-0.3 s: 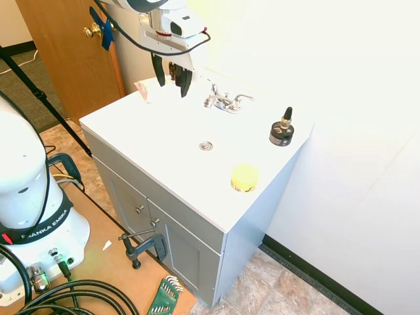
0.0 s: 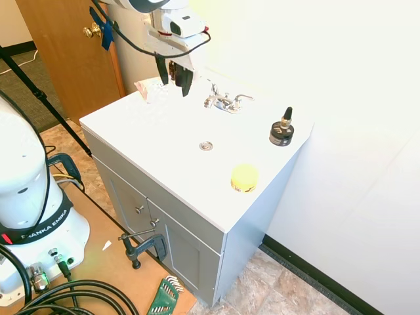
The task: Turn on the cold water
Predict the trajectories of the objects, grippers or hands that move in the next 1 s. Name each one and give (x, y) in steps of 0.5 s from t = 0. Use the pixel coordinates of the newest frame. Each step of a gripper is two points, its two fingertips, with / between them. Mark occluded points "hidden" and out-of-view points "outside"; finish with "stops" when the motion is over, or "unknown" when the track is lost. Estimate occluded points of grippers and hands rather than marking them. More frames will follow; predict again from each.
gripper: (183, 92)/(164, 81) (232, 84)/(218, 75) (261, 92)/(248, 85)

